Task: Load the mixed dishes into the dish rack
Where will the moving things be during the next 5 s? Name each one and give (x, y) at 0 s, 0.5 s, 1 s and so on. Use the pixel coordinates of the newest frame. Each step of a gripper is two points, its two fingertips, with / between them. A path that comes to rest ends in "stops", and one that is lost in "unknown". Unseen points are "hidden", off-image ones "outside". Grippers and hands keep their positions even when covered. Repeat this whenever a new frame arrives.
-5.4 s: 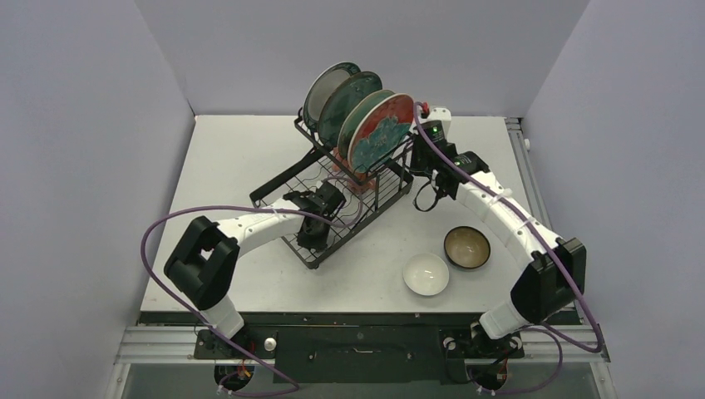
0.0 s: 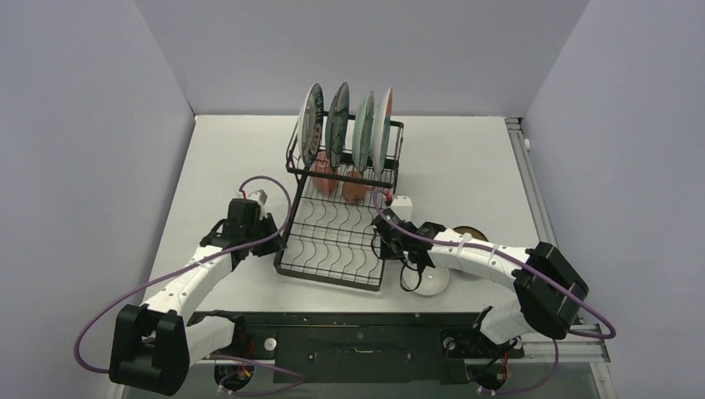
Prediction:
black wire dish rack: (340, 205) (339, 202) (339, 199) (338, 196) (337, 193) (336, 190) stops
robot's left gripper: (283, 246)/(285, 245) (292, 245)/(294, 244) (300, 247)/(301, 247) (304, 247)/(304, 247) (302, 248)/(302, 248) (304, 249)/(305, 249) (301, 248)/(305, 247) (300, 248)/(308, 246) (317, 259)/(326, 259) (347, 269)/(356, 271) (371, 277)/(389, 281)
robot's right gripper: (384, 249)/(385, 249) (391, 233)/(391, 233) (394, 220)/(394, 220) (392, 209)/(392, 209) (385, 202)/(385, 202) (389, 195)/(389, 195) (389, 193)/(392, 191) (395, 186)/(408, 181) (406, 190)/(430, 186) (428, 205)/(457, 208) (435, 228)/(464, 236)

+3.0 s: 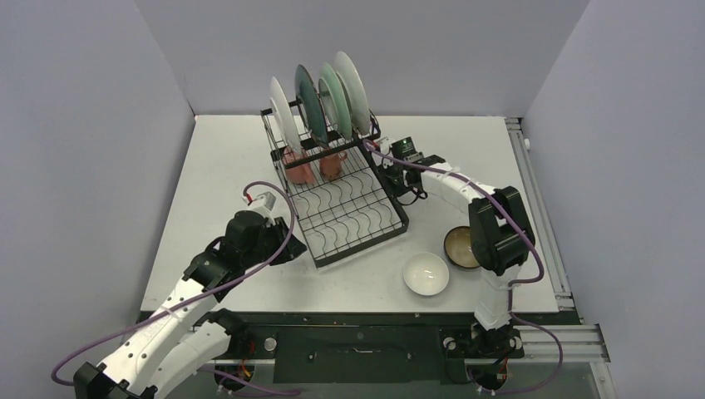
white bowl: (425, 274) (425, 274) (425, 274) (425, 274) (425, 274) (425, 274) (424, 275) (420, 277) (412, 279) (391, 265) (372, 246)
robot's left gripper: (301, 248)/(305, 247) (300, 248)/(308, 246) (317, 259)/(325, 259) (346, 269)/(356, 271) (371, 277)/(388, 281) (387, 276)/(410, 281) (399, 276)/(422, 281) (399, 277)/(409, 278) (396, 277)/(396, 277) (377, 263)/(377, 263) (358, 244)/(358, 244)
robot's right gripper: (389, 193)/(391, 192) (395, 187)/(408, 182) (406, 190)/(429, 186) (428, 204)/(457, 207) (435, 228)/(464, 236) (448, 235)/(477, 244) (453, 238)/(481, 248) (453, 238)/(482, 249) (454, 237)/(482, 249) (438, 238)/(464, 246) (412, 237)/(431, 242)

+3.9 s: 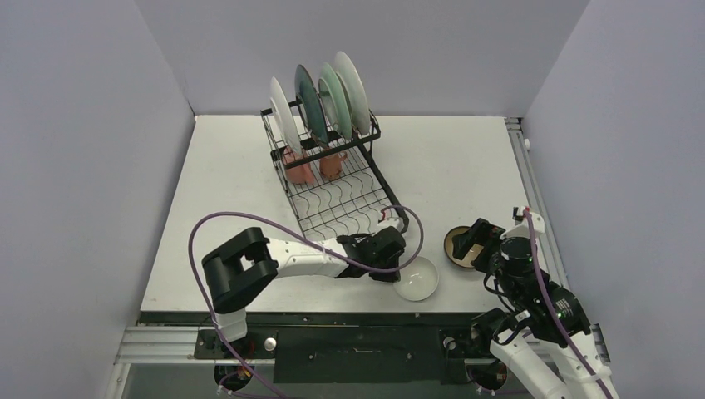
white bowl: (416, 279) (394, 268) (375, 249) (364, 240) (361, 239) (360, 239) (359, 238) (359, 238) (359, 238) (360, 237) (366, 235)
robot's left gripper: (399, 277)/(399, 277) (379, 269)/(379, 269) (360, 246)/(360, 246) (354, 241)/(354, 241) (352, 244)/(352, 244) (352, 241)/(352, 241) stops
robot's right gripper: (454, 237)/(482, 249) (442, 238)/(469, 248) (416, 237)/(435, 243) (387, 240)/(405, 244) (373, 236)/(391, 240) (367, 234)/(385, 240) (363, 234)/(380, 240) (360, 235)/(377, 240) (361, 234)/(376, 239) (362, 233)/(377, 238) (366, 232)/(383, 237)

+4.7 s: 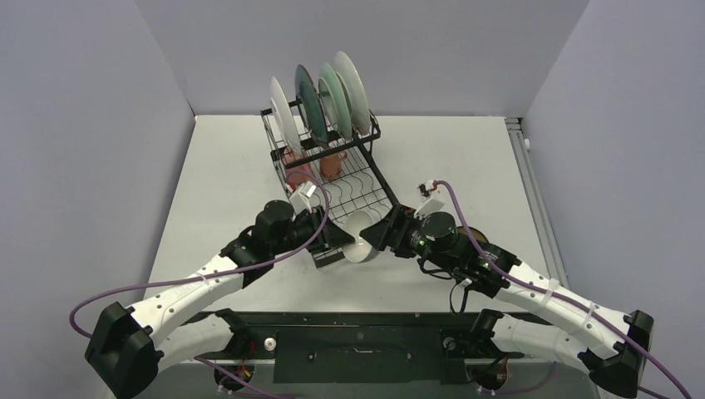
white bowl: (360, 237) (371, 230) (376, 220) (378, 215) stops
robot's left gripper: (351, 239)/(354, 238) (343, 237)/(348, 236) (329, 235)/(336, 234) (318, 236)/(326, 236) (312, 241)/(319, 243) (311, 244)/(318, 248) (312, 251)/(319, 255) stops
robot's right gripper: (363, 233)/(379, 238) (370, 229)/(388, 233) (369, 216)/(389, 220) (367, 209)/(389, 207) (370, 210)/(391, 202) (369, 205)/(389, 196) (367, 207)/(385, 198) (361, 211)/(379, 202) (362, 211)/(380, 203) (362, 210)/(381, 203) (369, 206)/(392, 198)

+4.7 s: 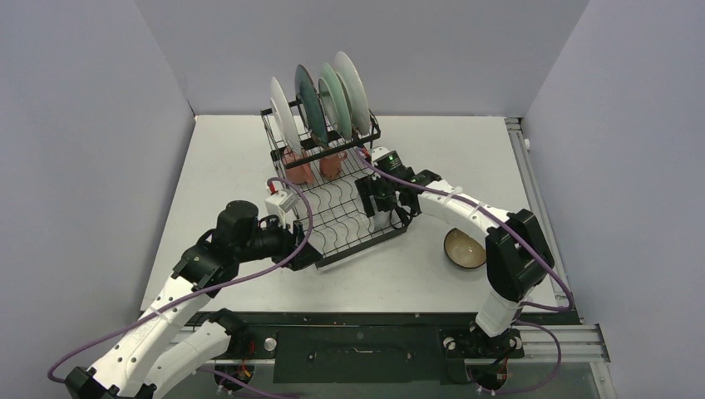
robot's left gripper: (311, 250)/(321, 255) (309, 249)/(320, 255) (308, 247)/(320, 253) (333, 254)/(347, 266) (369, 254)/(392, 273) (398, 251)/(426, 269) (419, 249)/(445, 260) (432, 248)/(461, 262) (434, 244)/(460, 254) (437, 245)/(455, 250) (445, 247)/(448, 248)
robot's right gripper: (366, 209)/(387, 201) (372, 199)/(397, 191) (393, 195)/(420, 189) (426, 199)/(456, 201) (447, 205)/(476, 211) (460, 213)/(490, 220) (471, 219)/(502, 227) (477, 222)/(509, 231) (482, 225)/(513, 233) stops

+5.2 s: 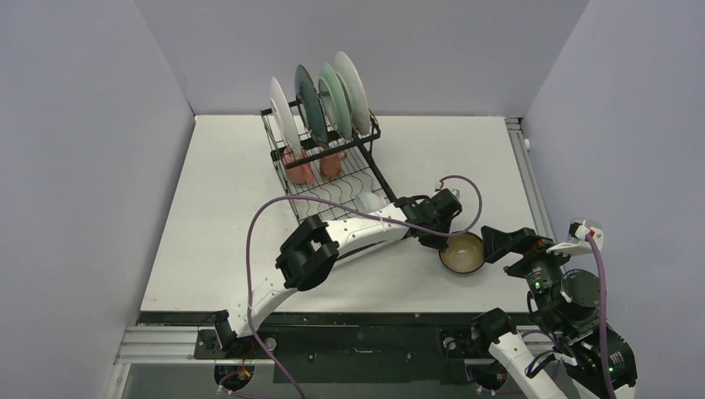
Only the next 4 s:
brown bowl with dark rim: (462, 252) (454, 256) (443, 249) (436, 243) (404, 231) (372, 215) (362, 211) (356, 208) (356, 208)
robot's left gripper: (445, 248)/(445, 248) (437, 250)/(437, 250) (429, 242)/(429, 242) (419, 234)/(419, 234) (387, 223)/(387, 223) (355, 209)/(355, 209) (344, 209)/(344, 209) stops
robot's right gripper: (483, 225)/(513, 234) (486, 222)/(516, 232) (493, 215)/(525, 226) (484, 211)/(516, 222) (441, 212)/(467, 219) (401, 219)/(421, 222) (378, 216)/(397, 219) (370, 210)/(388, 216) (367, 207)/(383, 216)

